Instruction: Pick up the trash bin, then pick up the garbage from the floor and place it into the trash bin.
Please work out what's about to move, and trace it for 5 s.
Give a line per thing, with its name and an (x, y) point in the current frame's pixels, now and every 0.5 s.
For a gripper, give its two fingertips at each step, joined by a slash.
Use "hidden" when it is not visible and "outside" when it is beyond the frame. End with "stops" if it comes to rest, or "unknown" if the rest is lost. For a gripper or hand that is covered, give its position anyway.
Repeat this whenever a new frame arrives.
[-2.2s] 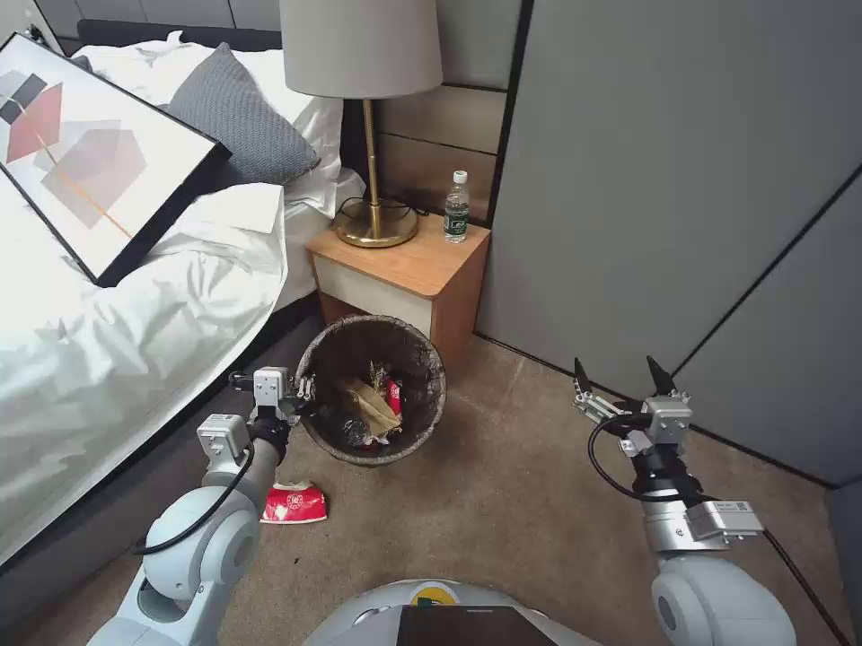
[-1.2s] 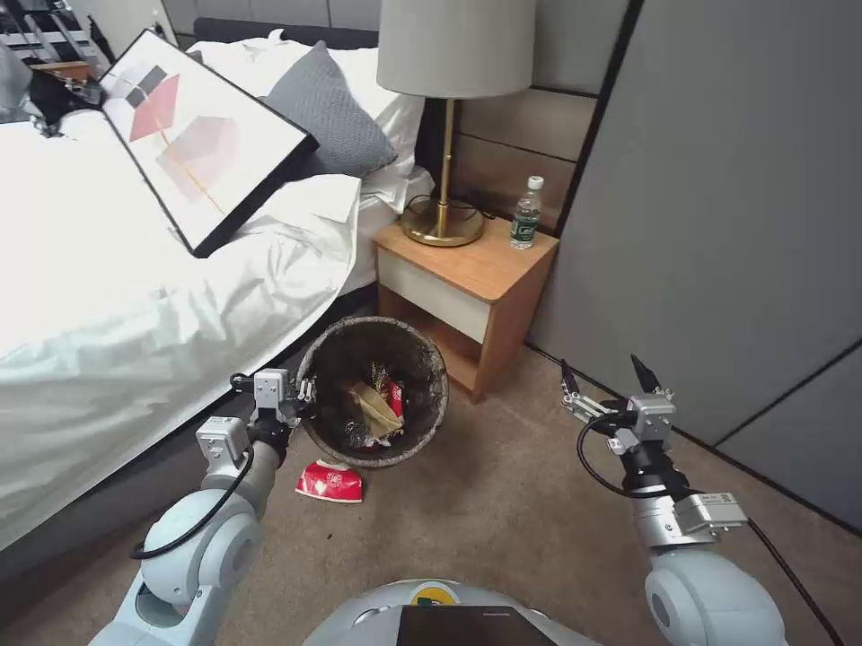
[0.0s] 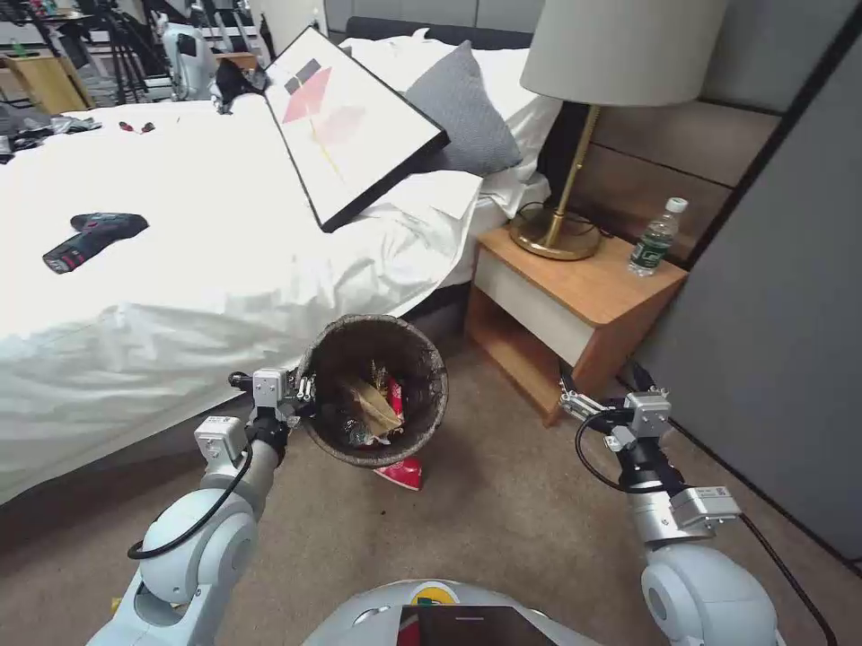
flattened red paper cup: (396, 466) (425, 462) (455, 464) (488, 474) (511, 481) (517, 483) stops
crumpled yellow wrapper: (140, 592) (207, 548) (259, 511) (292, 486) (312, 471) stops
robot's right gripper: (627, 360)/(562, 362) (626, 357)/(562, 360) (625, 356)/(562, 359) (624, 357)/(561, 360) (622, 358)/(559, 362) (617, 380)/(562, 390) (580, 411)/(535, 423) (559, 437)/(520, 451) (561, 456)/(526, 474) (553, 460)/(521, 478) (538, 461)/(508, 479)

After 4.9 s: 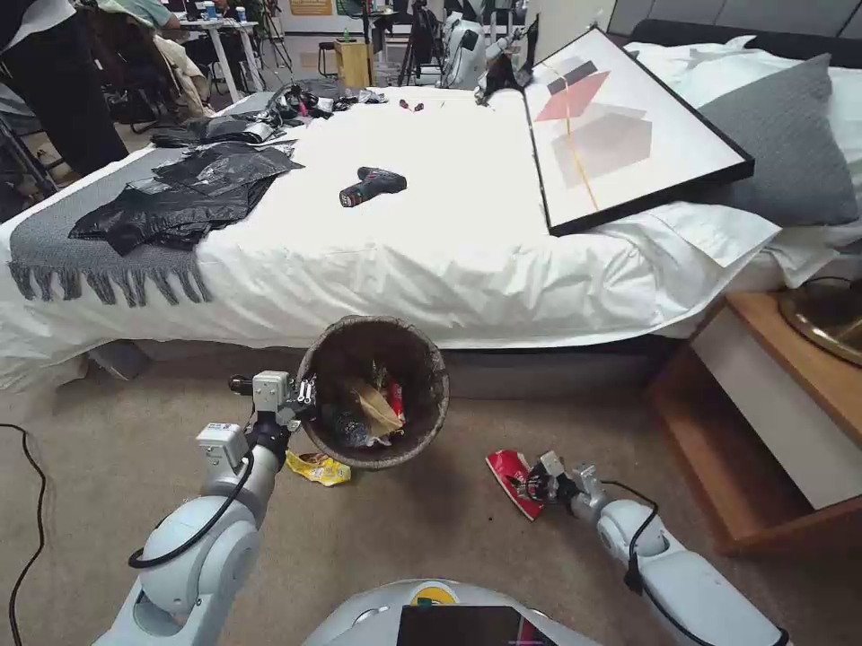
flattened red paper cup: (517, 483) (518, 482) (518, 470) (516, 453) (518, 401) (499, 354) (452, 344) (405, 352) (391, 379) (398, 409) (400, 407)
robot's right gripper: (539, 460)/(508, 478) (533, 466)/(514, 476) (524, 468)/(522, 469) (520, 451)/(520, 451) (520, 383)/(519, 383) (506, 337)/(506, 337) (458, 326)/(458, 326) (402, 339)/(402, 339) (397, 341)/(389, 349) (403, 333)/(375, 364) (429, 302)/(387, 347)

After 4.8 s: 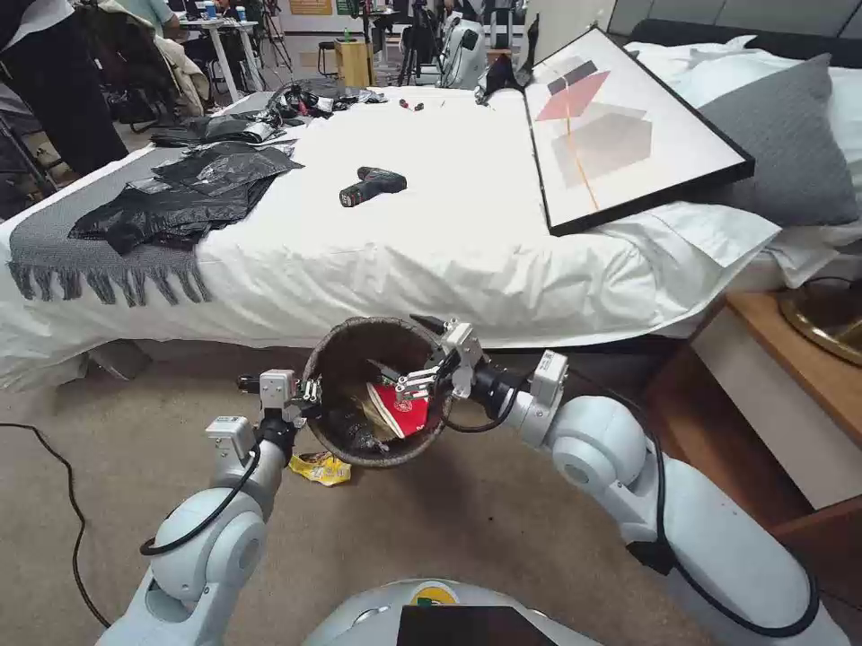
crumpled yellow wrapper: (318, 467) (318, 467) (318, 467) (319, 466) (321, 465) hidden hidden hidden (464, 448) (494, 453) (509, 459)
robot's right gripper: (414, 318)/(374, 362) (472, 294)/(424, 336) (593, 319)/(529, 340) (637, 359)/(568, 366) (637, 360)/(569, 365) (639, 360)/(571, 365) (636, 361)/(568, 366) (632, 360)/(566, 365) stops

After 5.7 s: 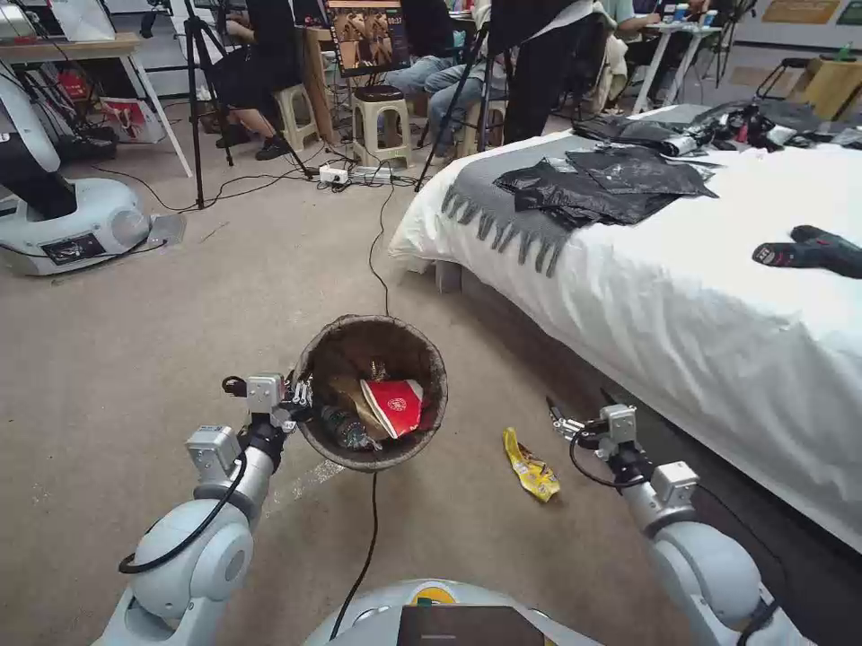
crumpled yellow wrapper: (531, 467) (531, 467) (531, 467) (531, 467) (531, 467) (529, 467) (528, 466) (528, 465) (528, 464) (531, 437) (513, 369)
robot's right gripper: (593, 392)/(544, 402) (564, 422)/(524, 433) (554, 443)/(516, 452) (547, 438)/(511, 447) (543, 447)/(509, 457) (545, 453)/(510, 462) (545, 453)/(510, 462) (537, 457)/(513, 464) (525, 454)/(520, 455) (530, 425)/(530, 425) (510, 353)/(510, 353)

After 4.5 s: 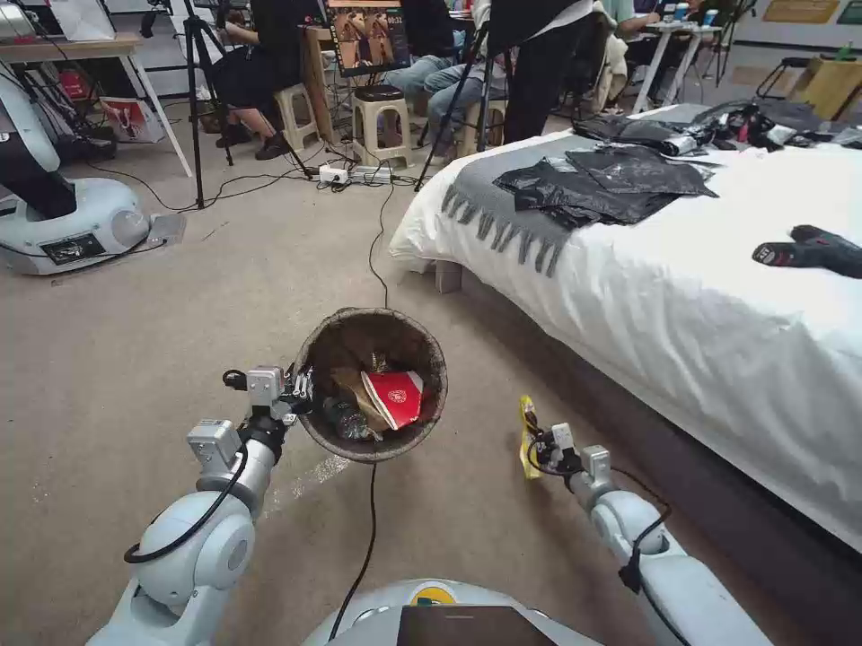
crumpled yellow wrapper: (531, 437) (513, 369) (461, 336) (428, 353) (395, 370) (370, 385) (372, 390) stops
robot's right gripper: (530, 425)/(530, 425) (510, 353)/(510, 353) (450, 320)/(450, 321) (378, 347)/(378, 347) (381, 349)/(374, 355) (385, 331)/(355, 357) (397, 317)/(354, 355) (437, 290)/(389, 330) (570, 305)/(509, 326) (642, 365)/(572, 368) (642, 358)/(571, 361)

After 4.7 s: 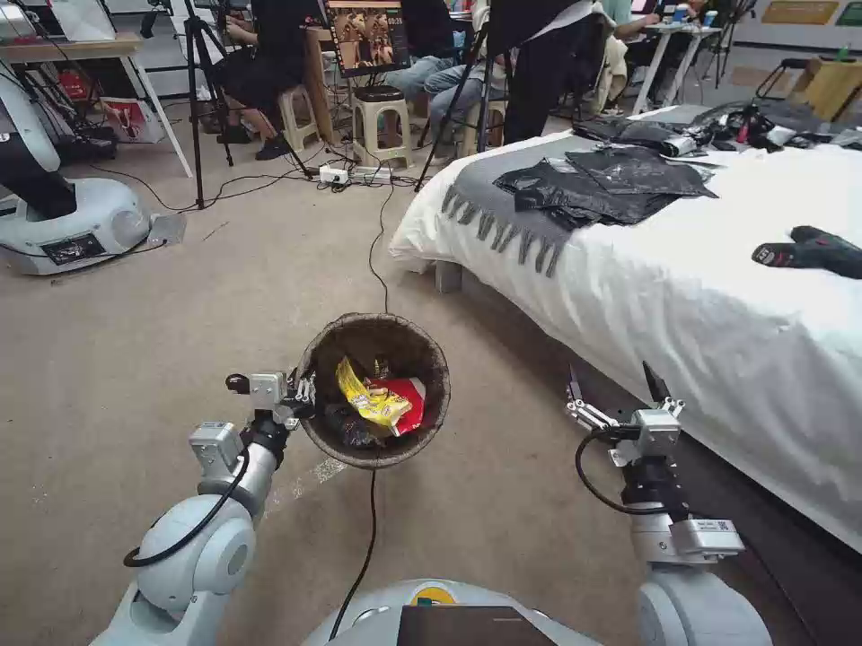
round trash bin with dark liner: (373, 390) (374, 390) (374, 392) (374, 392) (374, 392) (374, 390) (372, 390) (370, 391) (367, 391) (366, 393) (363, 409)
crumpled yellow wrapper: (370, 396) (372, 396) (372, 397) (372, 397) (372, 397) (372, 397) (368, 398) (366, 399) (365, 399) (363, 400) (363, 413)
robot's left gripper: (314, 357)/(318, 357) (315, 357)/(319, 357) (316, 358)/(319, 358) (315, 358)/(319, 358) (315, 358)/(319, 358) (315, 357)/(319, 357) (313, 358)/(317, 358) (311, 360)/(315, 360) (309, 359)/(313, 359) (303, 364)/(307, 364) (289, 382)/(293, 382)
robot's right gripper: (642, 366)/(572, 368) (642, 357)/(572, 360) (643, 358)/(572, 360) (643, 355)/(573, 358) (642, 356)/(572, 358) (643, 353)/(573, 355) stops

